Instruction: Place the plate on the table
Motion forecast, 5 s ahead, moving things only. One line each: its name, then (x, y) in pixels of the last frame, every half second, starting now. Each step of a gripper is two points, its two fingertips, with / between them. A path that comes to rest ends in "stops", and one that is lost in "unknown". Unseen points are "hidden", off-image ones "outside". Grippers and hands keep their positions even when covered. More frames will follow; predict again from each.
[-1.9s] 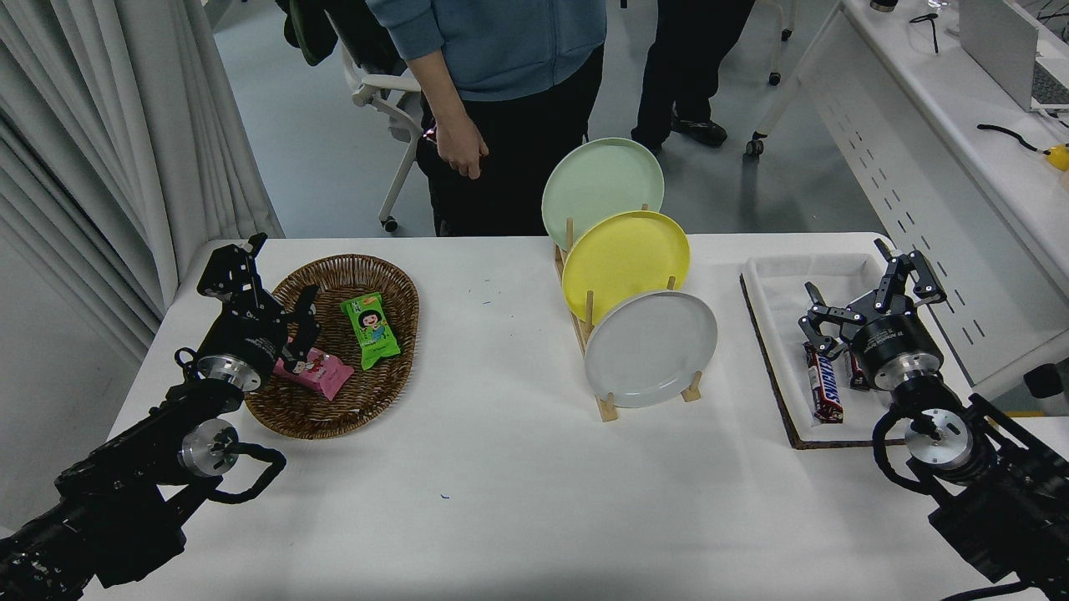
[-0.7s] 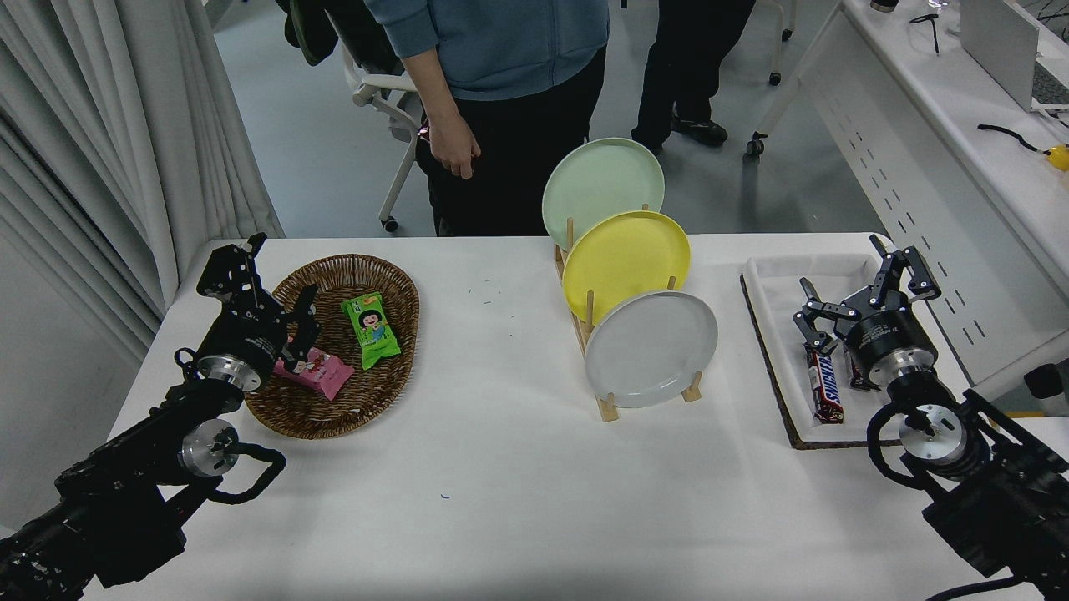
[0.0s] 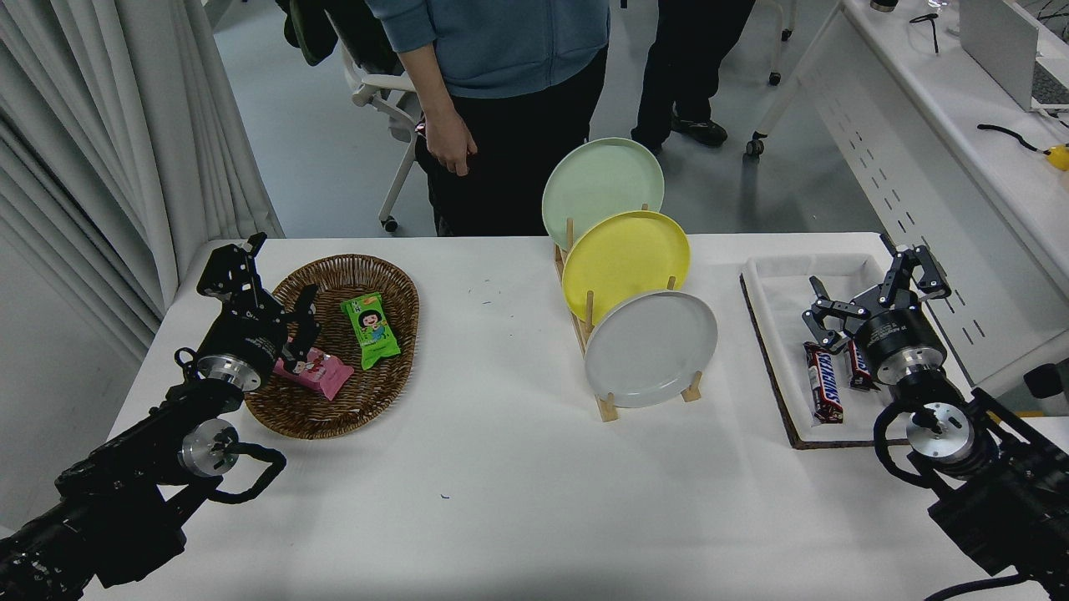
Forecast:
robot's right gripper: (886, 240)/(821, 278) (915, 227)/(848, 267) (952, 151)/(898, 212) (930, 120)/(907, 189) (843, 119)/(838, 188) (773, 154)/(775, 221) (723, 229)/(731, 293) (687, 258)/(690, 326) (669, 238)/(672, 307) (671, 251)/(674, 312) (670, 262)/(672, 303)

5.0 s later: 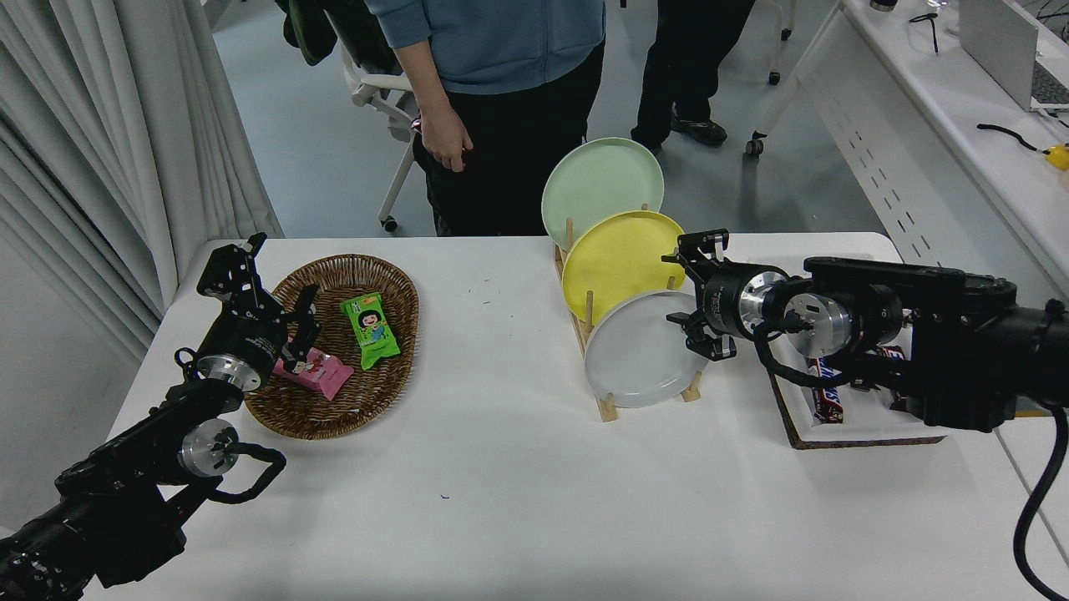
grey plate: (651, 347) (651, 347) (651, 347) (651, 347) (650, 348) (650, 350) (650, 343) (646, 290) (613, 197) (530, 212) (456, 306)
robot's right gripper: (670, 262)/(672, 302) (664, 265)/(666, 295) (658, 278)/(660, 300) (656, 279)/(658, 299) (657, 282)/(658, 292) (658, 290)/(658, 290) (652, 274)/(652, 274) (651, 209)/(651, 209) (625, 100)/(625, 100) (536, 116)/(536, 116) (462, 227)/(462, 227)

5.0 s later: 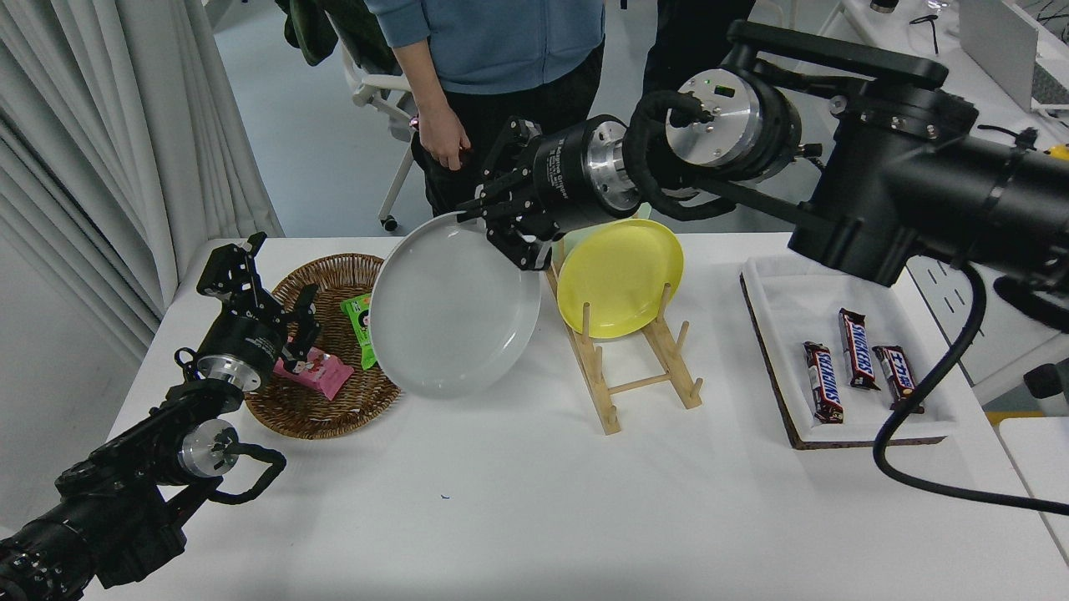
grey plate: (456, 304) (452, 408) (478, 459) (515, 483) (530, 488) (530, 490) (534, 498) (540, 504) stops
robot's right gripper: (463, 222)/(463, 222) (462, 347)/(462, 347) (512, 389)/(512, 389) (564, 432)/(564, 432) (569, 421)/(569, 421) (575, 435)/(575, 435) (584, 427)/(569, 448) (592, 404)/(560, 453) (535, 354)/(517, 418) (487, 277)/(485, 351) (583, 106)/(578, 190)

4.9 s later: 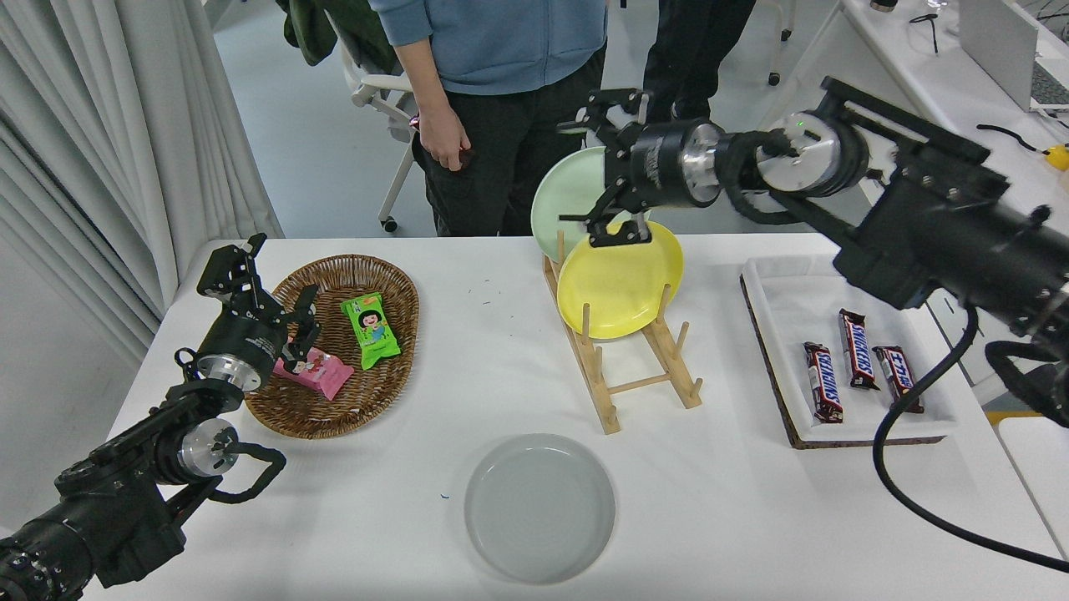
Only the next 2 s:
robot's right gripper: (568, 125)/(565, 208) (743, 28)/(720, 114) (826, 171)/(795, 240) (873, 205)/(812, 254) (844, 260)/(783, 301)

